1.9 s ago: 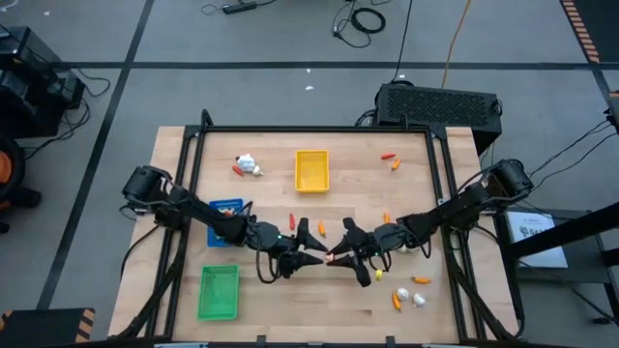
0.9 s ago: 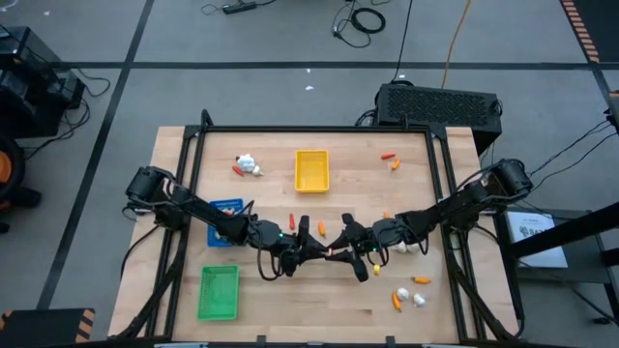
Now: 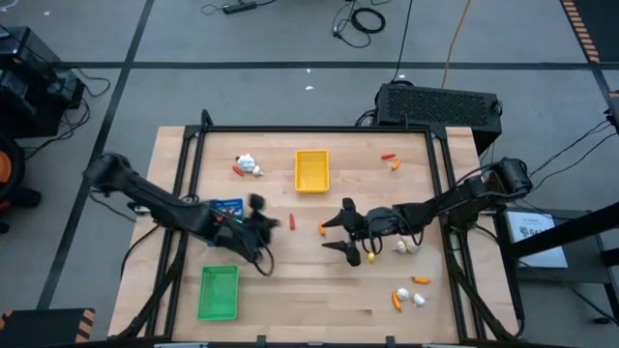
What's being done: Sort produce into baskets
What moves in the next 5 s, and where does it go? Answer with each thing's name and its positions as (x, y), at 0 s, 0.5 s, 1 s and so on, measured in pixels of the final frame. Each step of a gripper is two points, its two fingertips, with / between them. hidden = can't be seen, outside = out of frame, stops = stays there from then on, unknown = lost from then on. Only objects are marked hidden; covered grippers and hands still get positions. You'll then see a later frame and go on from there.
robot's left gripper: (277, 221)/(277, 222) (226, 222)/(227, 224) (226, 218)/(228, 225) (245, 180)/(247, 187) (239, 145)/(244, 149) (237, 145)/(242, 150) (235, 148)/(244, 155) (235, 155)/(244, 162) (236, 155)/(243, 162) (238, 157)/(241, 160) (239, 155)/(241, 157)
robot's right gripper: (322, 245)/(322, 227) (321, 238)/(322, 220) (322, 240)/(322, 223) (320, 226)/(324, 209) (326, 226)/(329, 209) stops

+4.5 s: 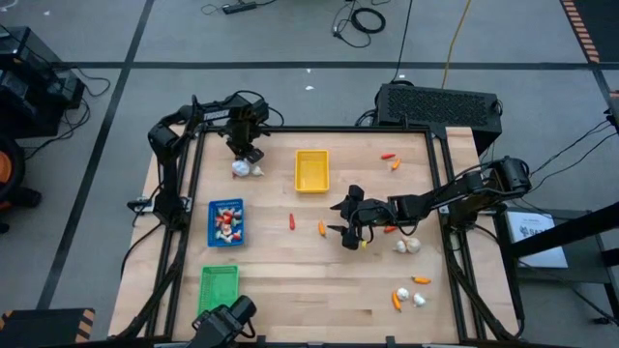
robot's left gripper: (238, 157)/(241, 160) (239, 155)/(241, 157) (246, 147)/(248, 149) (242, 172)/(244, 175) (231, 212)/(233, 215) (227, 221)/(229, 226) (234, 218)/(239, 228) (279, 195)/(284, 207) (277, 185)/(280, 197) (255, 155)/(262, 167) (255, 148)/(263, 159)
robot's right gripper: (328, 225)/(330, 209) (328, 225)/(330, 209) (328, 225)/(331, 209) (328, 226)/(331, 209) (325, 226)/(328, 210) (325, 227)/(327, 211) (328, 230)/(330, 214) (333, 228)/(336, 211) (332, 226)/(336, 212) (324, 212)/(334, 201) (315, 227)/(325, 219)

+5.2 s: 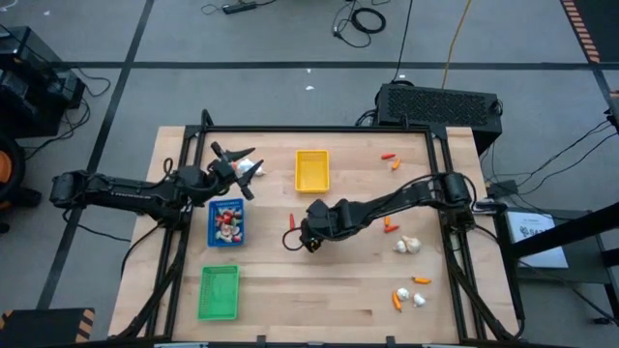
robot's right gripper: (315, 228)/(324, 220) (316, 234)/(325, 227) (320, 222)/(321, 221) (312, 184)/(313, 182) (312, 171)/(316, 167) (318, 173)/(325, 166) (370, 161)/(377, 157) (392, 164)/(400, 162) (394, 165)/(402, 164) (388, 160)/(396, 160) (392, 166)/(400, 166)

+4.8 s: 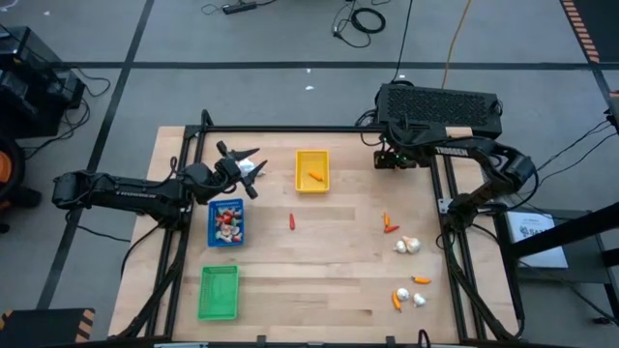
robot's right gripper: (392, 164)/(400, 164) (392, 166)/(397, 165) (375, 165)/(376, 165) (324, 170)/(325, 169) (309, 168)/(311, 167) (310, 168)/(316, 163) (345, 205)/(351, 198) (382, 228)/(385, 219) (394, 230)/(395, 224) stops

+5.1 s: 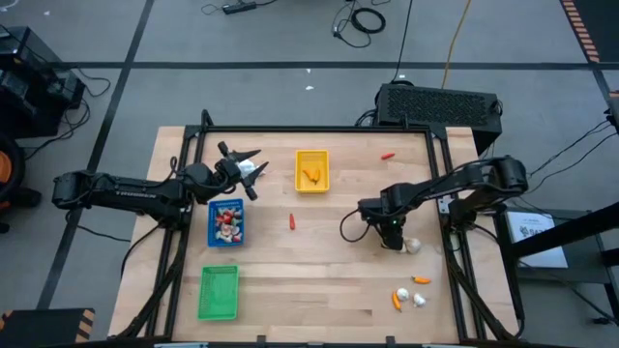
red chili pepper: hidden hidden hidden (309, 200) hidden hidden hidden hidden (309, 180) stops
robot's right gripper: (392, 231)/(392, 225) (392, 230)/(392, 228) (365, 225)/(365, 223) (302, 188)/(302, 186) (306, 161)/(307, 159) (306, 162)/(307, 160) (307, 164)/(312, 156) (297, 188)/(299, 179) (335, 242)/(339, 232) (398, 273)/(405, 263) (422, 275)/(424, 263)

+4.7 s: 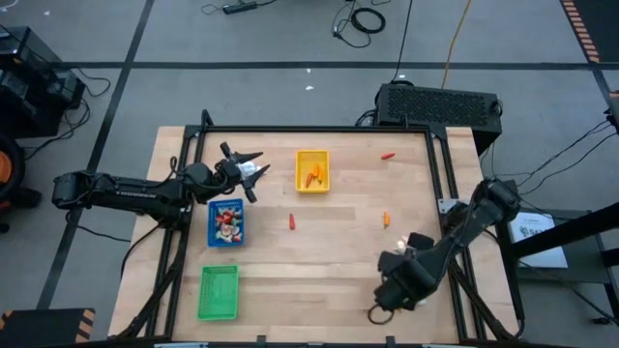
orange chili pepper: hidden hidden hidden hidden hidden hidden (337, 214) (316, 169) (317, 158) hidden (316, 183)
robot's right gripper: (410, 275)/(414, 263) (423, 285)/(425, 273) (423, 283)/(426, 273) (421, 284)/(423, 274) (421, 279)/(422, 275) (398, 276)/(399, 274) (325, 210)/(326, 207) (313, 166)/(315, 164) (313, 160)/(315, 158) (310, 165)/(315, 159) (343, 151)/(348, 145)

